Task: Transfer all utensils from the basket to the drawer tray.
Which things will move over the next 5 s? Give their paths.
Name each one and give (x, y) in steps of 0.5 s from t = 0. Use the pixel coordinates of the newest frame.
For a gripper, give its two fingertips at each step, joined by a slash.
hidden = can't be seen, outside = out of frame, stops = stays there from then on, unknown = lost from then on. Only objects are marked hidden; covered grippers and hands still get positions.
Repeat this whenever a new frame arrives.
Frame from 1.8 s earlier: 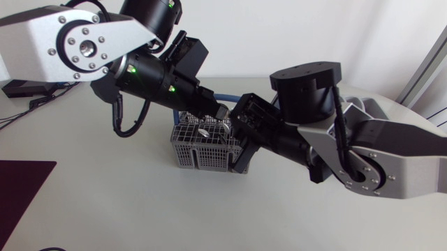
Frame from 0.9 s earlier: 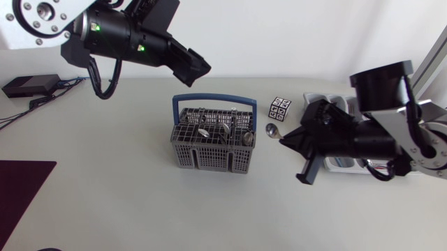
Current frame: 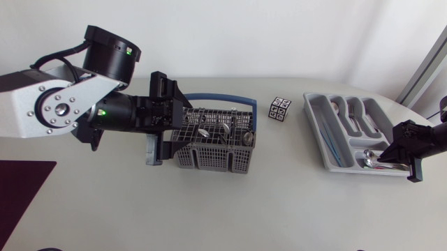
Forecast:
small shiny metal spoon: (211, 141) (211, 141) (211, 141) (211, 141) (211, 138) (208, 136) (211, 132) (219, 127) (226, 122) (244, 120) (269, 120)
robot's left gripper: (193, 105)/(190, 142) (196, 115)/(189, 151) (203, 120)/(195, 145) (210, 114)/(201, 137) (209, 114)/(201, 137) (202, 109)/(193, 135) (201, 97)/(192, 125) (197, 82)/(189, 113) (199, 94)/(199, 96) (242, 110)/(242, 110) (256, 103)/(256, 103)
robot's right gripper: (376, 162)/(376, 162) (380, 166)/(379, 158) (370, 168)/(370, 152) (351, 166)/(352, 147) (348, 170)/(349, 152) (344, 172)/(345, 153) (342, 176)/(344, 157) (339, 176)/(340, 155) (324, 169)/(330, 147) (283, 145)/(297, 124) (264, 126)/(275, 114)

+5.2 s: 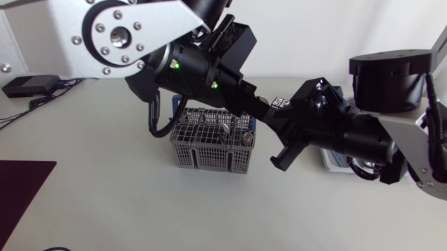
small shiny metal spoon: (275, 120) (275, 122) (291, 136) (347, 149) (381, 158) (382, 161) (383, 164) stops
small shiny metal spoon: (222, 139) (222, 139) (222, 139) (222, 139) (222, 139) hidden hidden hidden hidden (223, 130) (220, 125)
robot's left gripper: (256, 104)/(256, 104) (256, 103)/(256, 103) (237, 71)/(237, 71) (225, 48)/(225, 48) (225, 104)/(222, 143) (225, 122)/(213, 157) (230, 129)/(218, 152) (234, 127)/(221, 149) (232, 118)/(220, 141) (227, 88)/(218, 115) (221, 103)/(221, 104)
robot's right gripper: (264, 122)/(270, 116) (263, 121)/(263, 120) (279, 143)/(279, 143) (343, 158)/(343, 158) (377, 160)/(377, 160) (378, 164)/(378, 158) (370, 172)/(371, 160) (364, 175)/(366, 161) (361, 175)/(362, 160) (360, 179)/(361, 163) (360, 181)/(362, 165)

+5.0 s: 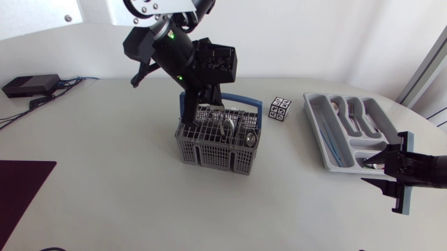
small shiny metal spoon: (220, 124) (219, 122) (221, 112) (247, 112) (268, 119) (272, 122) (308, 134) (358, 149) (378, 157) (381, 161) (379, 164)
robot's left gripper: (221, 103)/(220, 104) (216, 106)/(216, 107) (213, 93)/(213, 93) (240, 85)/(240, 85) (261, 100)/(262, 100) (259, 98)/(260, 98) (244, 42)/(244, 42) (224, 88)/(224, 89) (214, 110)/(214, 110) (194, 97)/(210, 127) (193, 110)/(208, 137)
robot's right gripper: (360, 181)/(362, 165) (357, 182)/(359, 164) (336, 179)/(341, 156) (289, 142)/(301, 120) (259, 121)/(271, 106) (259, 122)/(260, 121) (281, 141)/(281, 140) (344, 163)/(344, 162) (372, 160)/(372, 160) (377, 164)/(377, 159) (368, 143)/(372, 129)

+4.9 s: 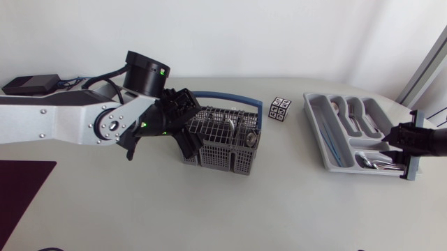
robot's left gripper: (192, 108)/(207, 136) (197, 111)/(211, 137) (196, 108)/(211, 136) (201, 107)/(216, 137) (208, 104)/(218, 139) (235, 112)/(226, 144) (243, 109)/(229, 135) (243, 108)/(227, 133) (242, 106)/(226, 132) (242, 106)/(226, 133) (242, 97)/(226, 125)
robot's right gripper: (378, 155)/(380, 144) (311, 142)/(318, 128) (258, 132)/(268, 120) (238, 128)/(249, 117) (237, 128)/(249, 117) (255, 142)/(266, 130) (263, 145)/(273, 133) (266, 147)/(277, 136) (264, 149)/(274, 137) (261, 151)/(271, 139) (261, 154)/(271, 142)

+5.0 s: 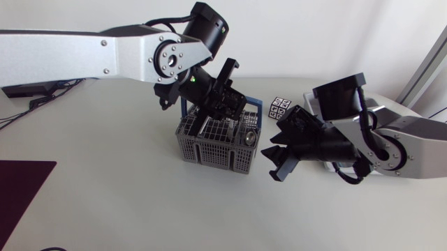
grey cutlery basket with blue handle: (219, 136) (218, 137) (217, 137) (219, 141) (221, 144) (222, 147) stops
slender silver spoon: (230, 132) (230, 132) (229, 131) (230, 136) (231, 142) (231, 146) (229, 146) stops
round-bowled metal spoon: (247, 144) (246, 146) (245, 148) (245, 154) (245, 159) (244, 164) (243, 164) (241, 164) (241, 164) stops
robot's left gripper: (242, 97)/(226, 125) (240, 95)/(226, 123) (241, 99)/(224, 127) (252, 108)/(229, 134) (255, 106)/(230, 134) (251, 114)/(225, 139) (251, 115)/(223, 139) (248, 121)/(220, 142) (250, 113)/(221, 137) (250, 107)/(223, 135) (248, 101)/(223, 131)
robot's right gripper: (261, 154)/(271, 142) (261, 154)/(271, 142) (260, 154)/(270, 142) (255, 161)/(264, 149) (251, 166)/(258, 154) (247, 169)/(253, 158) (246, 169)/(252, 158) (244, 170)/(250, 158) (244, 170)/(250, 158) (245, 173)/(252, 161) (247, 174)/(253, 161)

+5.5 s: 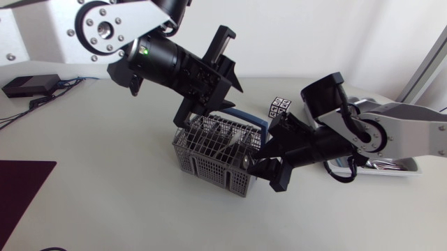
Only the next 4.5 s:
slender silver spoon: (225, 148) (225, 149) (225, 150) (225, 151) (223, 149) (220, 148) (219, 148) (222, 146) (229, 144) (233, 143)
round-bowled metal spoon: (244, 167) (244, 168) (245, 169) (246, 169) (246, 163) (245, 158) (244, 157) (249, 154) (256, 150) (261, 147)
robot's left gripper: (251, 79)/(229, 115) (239, 69)/(226, 108) (197, 70)/(198, 112) (194, 107)/(198, 142) (208, 131)/(212, 161) (213, 136)/(218, 167) (196, 126)/(204, 159) (155, 135)/(164, 162) (182, 152)/(187, 181) (187, 149)/(193, 182)
robot's right gripper: (247, 176)/(254, 160) (252, 179)/(262, 159) (261, 167)/(273, 149) (268, 160)/(283, 146) (264, 156)/(278, 143) (256, 136)/(270, 125) (262, 125)/(280, 112) (258, 166)/(274, 149) (254, 162)/(269, 149) (261, 137)/(277, 122)

